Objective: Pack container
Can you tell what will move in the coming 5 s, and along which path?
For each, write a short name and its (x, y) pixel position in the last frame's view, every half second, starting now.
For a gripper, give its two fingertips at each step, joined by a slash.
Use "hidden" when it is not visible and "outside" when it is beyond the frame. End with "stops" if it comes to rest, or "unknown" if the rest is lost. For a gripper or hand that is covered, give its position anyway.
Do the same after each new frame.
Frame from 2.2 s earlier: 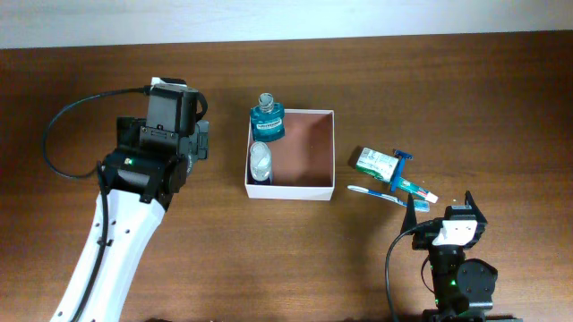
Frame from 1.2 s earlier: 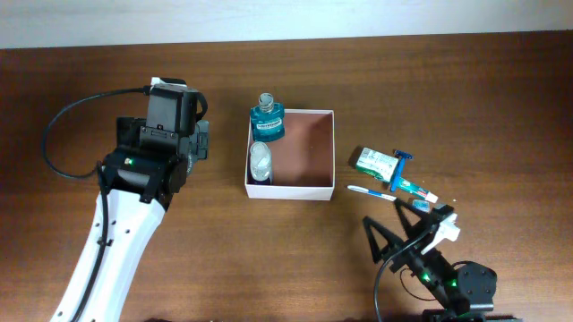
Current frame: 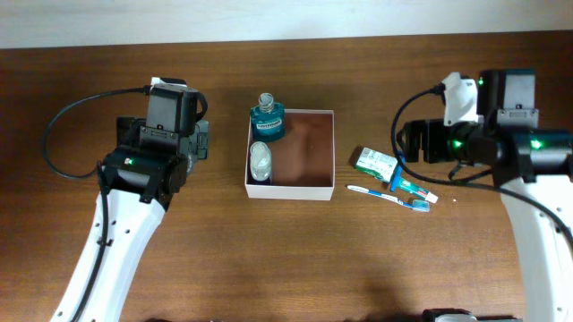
green and white soap box: (376, 164) (376, 164) (376, 164) (376, 164) (376, 164) (377, 164) (377, 164) (378, 161) (375, 141) (349, 122) (313, 142)
robot's right gripper: (399, 137)/(444, 132) (381, 147)/(416, 131) (363, 159)/(388, 139) (361, 163)/(384, 141) (363, 171)/(387, 149) (368, 169)/(382, 157) (366, 172)/(384, 158) (369, 169)/(380, 160) (375, 141)/(385, 136) (341, 122)/(353, 121) (299, 141)/(311, 140)

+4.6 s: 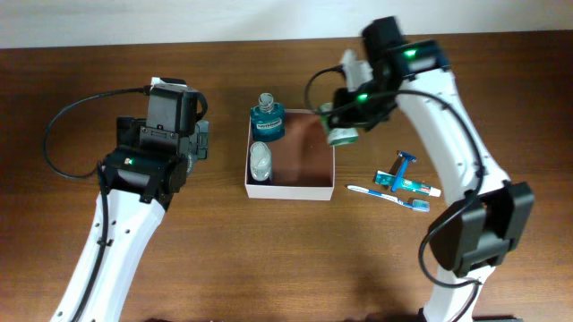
green and white soap box: (338, 124) (306, 147) (292, 167) (288, 171) stops
blue disposable razor: (401, 170) (401, 170) hidden (401, 170) (401, 170) (398, 169) (392, 166) (389, 162) stops
robot's right gripper: (326, 125)/(337, 124) (298, 145)/(310, 144) (284, 155)/(310, 152) (323, 141)/(366, 141) (382, 149)/(423, 158) (392, 173)/(419, 184) (387, 171)/(411, 181) (385, 171)/(409, 180) (384, 172)/(409, 182) (375, 169)/(399, 179) (372, 186)/(400, 188)

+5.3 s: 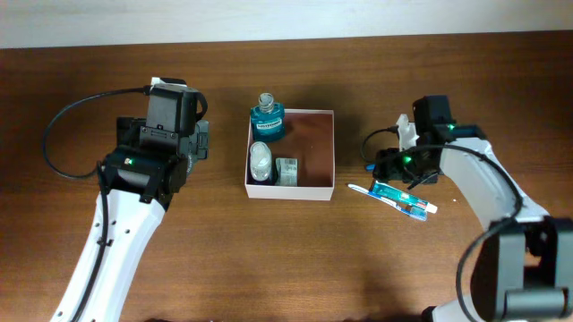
blue and white toothbrush: (389, 202) (389, 202) (389, 202) (388, 205) (388, 205) (387, 205) (385, 205) (388, 203) (388, 205) (344, 172) (303, 143)
robot's right gripper: (375, 175)/(404, 175) (348, 203)/(376, 195) (350, 202)/(378, 192) (354, 204)/(381, 194) (364, 196)/(377, 192) (376, 209)/(393, 206) (384, 210)/(389, 209) (387, 209)/(388, 209) (386, 207)/(386, 207) (339, 156)/(339, 156) (303, 150)/(303, 150)

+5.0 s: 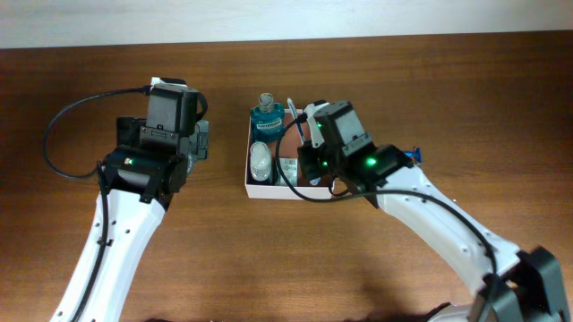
blue and white toothbrush: (303, 142) (302, 154) (299, 160) stops
robot's right gripper: (303, 150)/(303, 150) (295, 164)/(320, 155) (340, 186)/(376, 175) (403, 186)/(448, 192) (390, 202)/(430, 204) (376, 214)/(414, 214) (378, 204)/(415, 206) (390, 200)/(418, 204) (398, 199)/(412, 201) (400, 199)/(410, 200) (404, 200)/(407, 200)

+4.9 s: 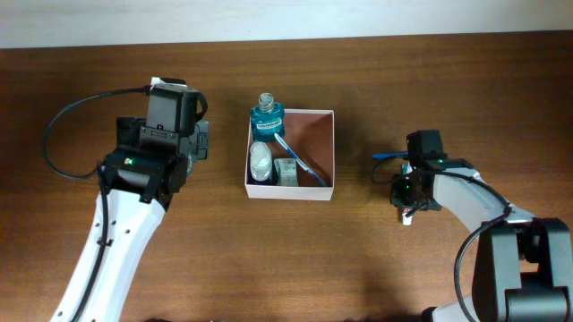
teal toothpaste tube: (406, 193) (400, 190) (348, 155) (316, 149) (310, 154) stops
robot's right gripper: (403, 199)/(408, 200) (400, 197)/(400, 197) (345, 155)/(346, 155) (312, 151)/(313, 150) (300, 155)/(323, 152) (339, 186)/(366, 183) (351, 193)/(381, 193) (355, 199)/(385, 199) (356, 182)/(400, 194) (388, 145)/(388, 146) (371, 134)/(371, 134)

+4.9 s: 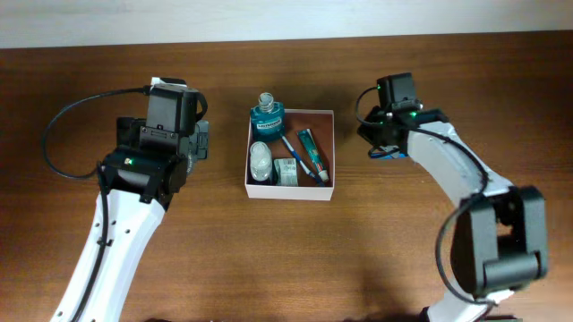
blue disposable razor: (397, 156) hidden (398, 161) (402, 167) (407, 170) (407, 170) hidden (407, 170) (409, 171) (411, 172) (417, 175)
robot's right gripper: (372, 133)/(372, 133) (373, 146)/(373, 146) (385, 170)/(385, 170) (392, 182)/(392, 182) (403, 178)/(403, 178) (416, 185)/(427, 189) (412, 194)/(426, 198) (391, 175)/(418, 184) (403, 171)/(426, 183) (398, 167)/(420, 178) (412, 176)/(414, 177)

